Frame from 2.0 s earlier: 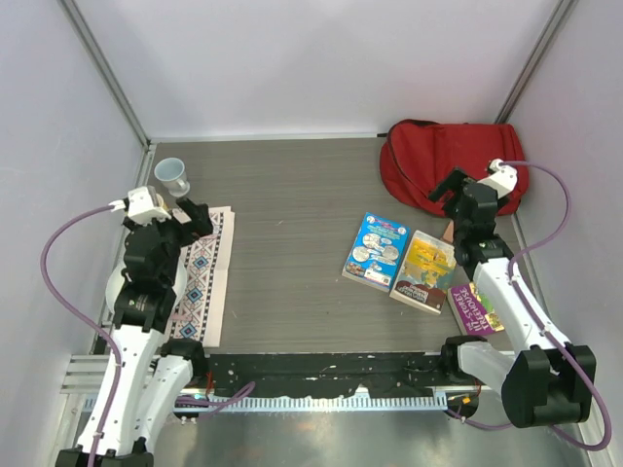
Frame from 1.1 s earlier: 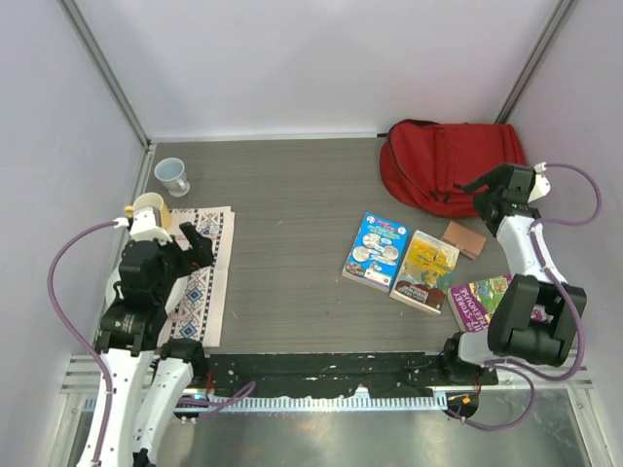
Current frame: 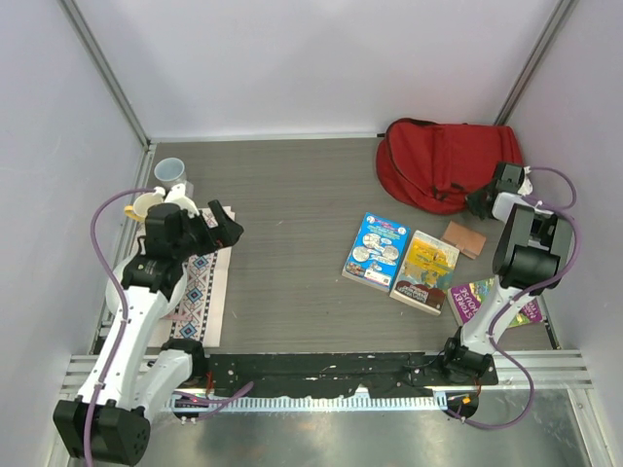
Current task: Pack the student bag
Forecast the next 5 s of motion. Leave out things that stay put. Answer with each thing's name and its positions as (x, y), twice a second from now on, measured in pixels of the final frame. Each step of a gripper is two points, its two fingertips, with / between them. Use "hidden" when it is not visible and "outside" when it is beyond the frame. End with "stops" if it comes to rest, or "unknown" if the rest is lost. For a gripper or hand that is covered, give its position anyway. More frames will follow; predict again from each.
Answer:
red backpack: (449, 165) (424, 149) (335, 201) (331, 214) (337, 218) (337, 218) (337, 218) (337, 218) (337, 218) (340, 213) (343, 211)
robot's left gripper: (212, 237)/(241, 227) (234, 231)/(264, 226) (250, 213)/(282, 210) (307, 238)/(337, 241) (337, 255)/(354, 254) (347, 259)/(359, 256) (347, 257)/(354, 256) (351, 258)/(351, 258) (350, 254)/(350, 254) (341, 256)/(342, 256) (343, 254)/(363, 250)
robot's right gripper: (466, 204)/(466, 204) (441, 163)/(441, 164) (376, 217)/(376, 217) (377, 235)/(377, 235) (380, 237)/(381, 237) (380, 238)/(381, 239) (380, 239)/(381, 239) (380, 239)/(381, 239) (381, 239)/(382, 239) (383, 231)/(383, 231) (384, 232)/(384, 233)

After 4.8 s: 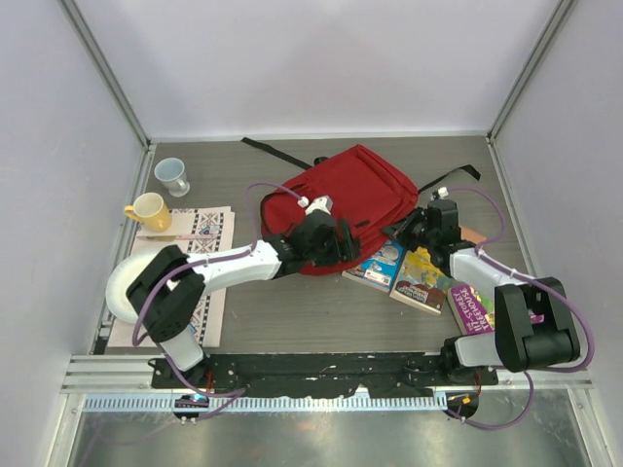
robot's left gripper: (338, 257)/(359, 253) (345, 247)/(357, 243) (348, 246)/(357, 243) (355, 245)/(355, 245) (346, 244)/(346, 244) (332, 249)/(332, 249) (332, 249)/(332, 249) (332, 248)/(332, 248) (336, 245)/(336, 245) (337, 245)/(337, 245) (325, 252)/(325, 252)
robot's right gripper: (384, 230)/(384, 231) (384, 235)/(385, 236) (384, 235)/(385, 235) (384, 234)/(385, 235) (388, 231)/(388, 231) (395, 223)/(395, 223) (394, 211)/(408, 230) (395, 205)/(411, 224) (353, 240)/(368, 258) (354, 241)/(360, 249) (360, 240)/(361, 240)

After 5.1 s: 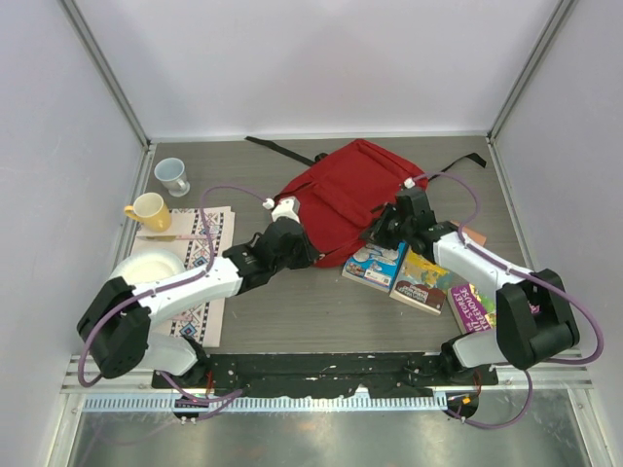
red backpack: (348, 201) (338, 198) (315, 210) (314, 210) (314, 210) (314, 210) (314, 210) (314, 210) (318, 210) (315, 214) (315, 215)
robot's left gripper: (317, 253)/(317, 253) (313, 254)/(313, 254) (324, 266)/(324, 266) (332, 259)/(332, 259) (333, 260)/(333, 260) (331, 259)/(331, 259) (331, 259)/(331, 259) (330, 258)/(330, 258) (293, 261)/(293, 261) (296, 266)/(296, 266) (316, 251)/(316, 251)
robot's right gripper: (364, 237)/(364, 237) (366, 219)/(367, 219) (372, 210)/(391, 218) (357, 233)/(373, 246) (340, 238)/(355, 251) (350, 238)/(366, 250) (345, 245)/(360, 258) (346, 248)/(348, 249) (363, 228)/(364, 229) (362, 226)/(377, 239) (341, 253)/(353, 269)

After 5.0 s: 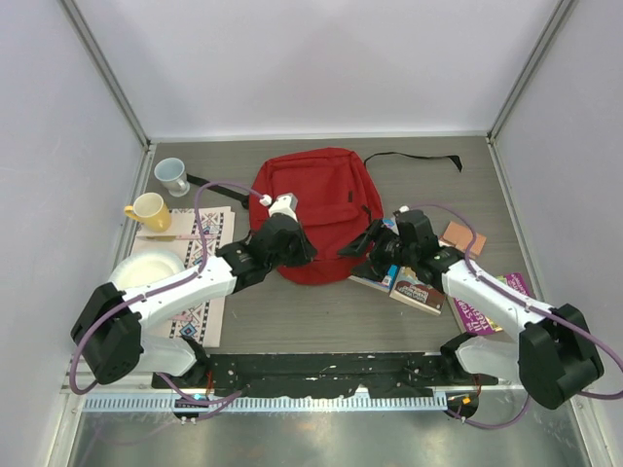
red backpack: (315, 215) (315, 215) (317, 215) (321, 221) (322, 224) (321, 224) (320, 224) (320, 225) (318, 229) (317, 231) (314, 234)
robot's left gripper: (316, 251)/(316, 251) (318, 253)/(318, 253) (293, 259)/(293, 259) (270, 252)/(270, 252) (270, 246)/(270, 246) (274, 243)/(274, 243) (273, 243)/(273, 243) (273, 243)/(273, 243) (259, 242)/(259, 242) (259, 231)/(259, 231) (253, 231)/(253, 231)
robot's right gripper: (339, 253)/(351, 269) (336, 253)/(341, 261) (342, 252)/(343, 252) (357, 265)/(358, 266) (349, 265)/(364, 272) (323, 241)/(340, 233) (296, 279)/(311, 263) (290, 274)/(301, 261) (295, 275)/(296, 274) stops

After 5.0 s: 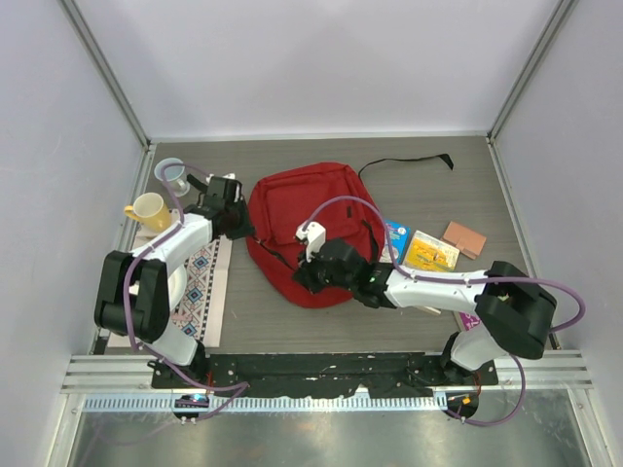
red backpack: (314, 233) (310, 235) (309, 235) (309, 235) (309, 235) (309, 235) (308, 235) (301, 235) (296, 235) stops
yellow book: (424, 272) (424, 272) (424, 272) (424, 272) (424, 272) (424, 272) (424, 272) (413, 263) (408, 259) stops
blue book: (376, 251) (376, 251) (376, 251) (376, 251) (376, 251) (376, 251) (376, 251) (367, 249) (363, 247) stops
purple book: (494, 305) (494, 305) (494, 305) (494, 305) (494, 305) (494, 304) (494, 295) (479, 266) (474, 258) (474, 258) (479, 259)
brown wallet: (463, 239) (463, 239) (463, 239) (463, 239) (463, 239) (463, 239) (463, 239) (456, 227) (454, 223) stops
robot's left gripper: (253, 232)/(253, 232) (238, 201)/(264, 193) (252, 216)/(281, 209) (341, 220)/(371, 222) (376, 229)/(405, 234) (375, 235)/(403, 240) (372, 238)/(401, 244) (371, 238)/(400, 243) (373, 241)/(401, 244) (380, 247)/(407, 249) (385, 251)/(411, 251)
robot's right gripper: (294, 277)/(294, 276) (267, 276)/(281, 265) (370, 205)/(395, 211) (444, 232)/(466, 256) (492, 250)/(508, 284) (498, 297)/(506, 331) (495, 289)/(501, 323) (481, 258)/(494, 288) (464, 240)/(481, 266) (423, 244)/(441, 262) (420, 265)/(438, 283)

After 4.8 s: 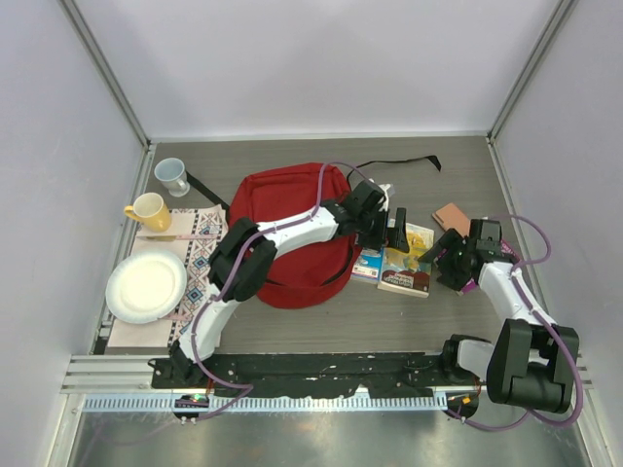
yellow book: (407, 259) (412, 260) (414, 257) (413, 254) (405, 231) (386, 193) (371, 192) (369, 215) (367, 237) (374, 239) (381, 242)
robot's left gripper: (382, 250)/(409, 251) (391, 254)/(414, 254) (403, 253)/(408, 253) (408, 254)/(408, 254) (411, 226)/(411, 226) (388, 199)/(388, 199) (368, 189)/(368, 189) (358, 216)/(358, 216) (365, 234)/(369, 232) (354, 241)/(369, 236) (365, 244)/(372, 241)
robot's right gripper: (420, 260)/(438, 279) (418, 262)/(436, 280) (421, 265)/(435, 279) (418, 263)/(433, 280) (424, 220)/(442, 239) (413, 199)/(425, 215) (381, 200)/(391, 212) (374, 216)/(387, 231) (378, 237)/(395, 253) stops

